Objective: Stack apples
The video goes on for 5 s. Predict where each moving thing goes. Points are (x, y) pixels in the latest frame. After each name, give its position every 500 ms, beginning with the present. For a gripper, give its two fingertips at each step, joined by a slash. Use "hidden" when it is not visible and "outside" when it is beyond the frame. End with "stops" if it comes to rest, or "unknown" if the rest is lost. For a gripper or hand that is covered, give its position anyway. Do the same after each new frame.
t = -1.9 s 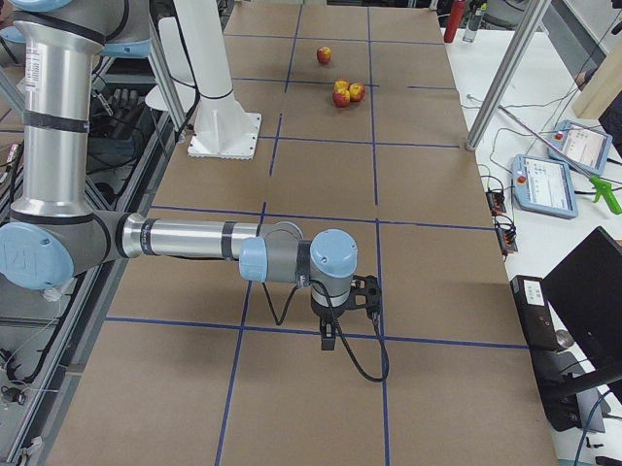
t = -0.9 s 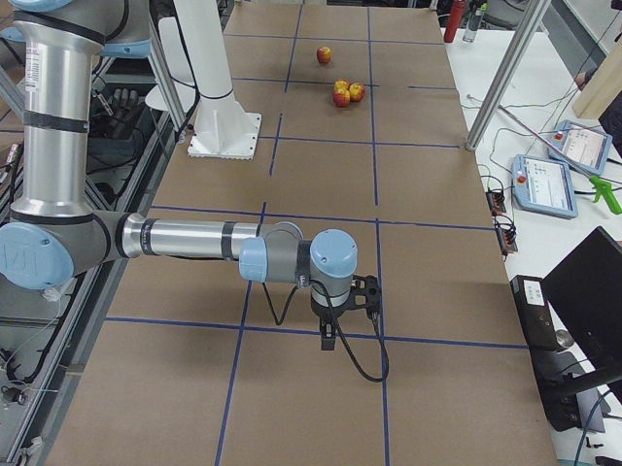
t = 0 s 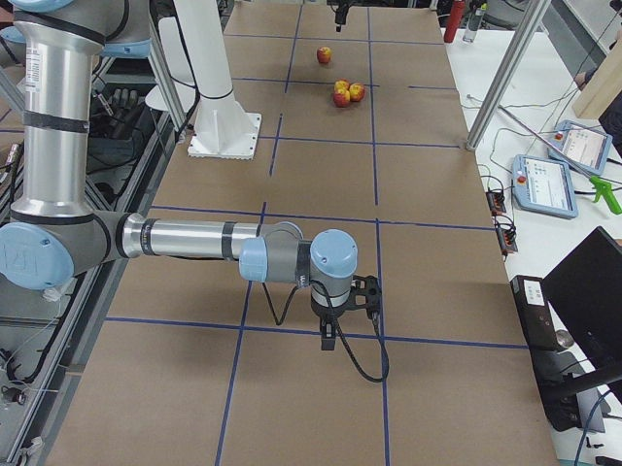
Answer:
red-yellow apple: (324, 55) (324, 55) (324, 55) (324, 55) (324, 55) (325, 54) (329, 56) (337, 64) (344, 71) (344, 75) (345, 79)
robot's left gripper: (344, 32)/(339, 38) (336, 47)/(332, 55) (332, 50)/(328, 59) (328, 54)/(324, 63) (327, 57)/(323, 65) (326, 59)/(322, 66) (329, 56)/(326, 62) (342, 64)/(341, 71) (343, 78)/(342, 85) (345, 84)/(344, 91) (345, 85)/(344, 92)

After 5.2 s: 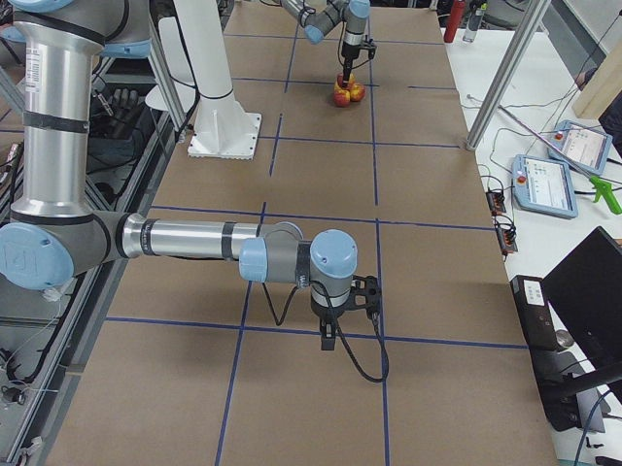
robot's left gripper: (346, 84)/(345, 92) (348, 84)/(347, 91) (348, 81)/(347, 91) (350, 77)/(348, 86) (354, 53)/(351, 62) (359, 19)/(353, 28) outside outside outside stops

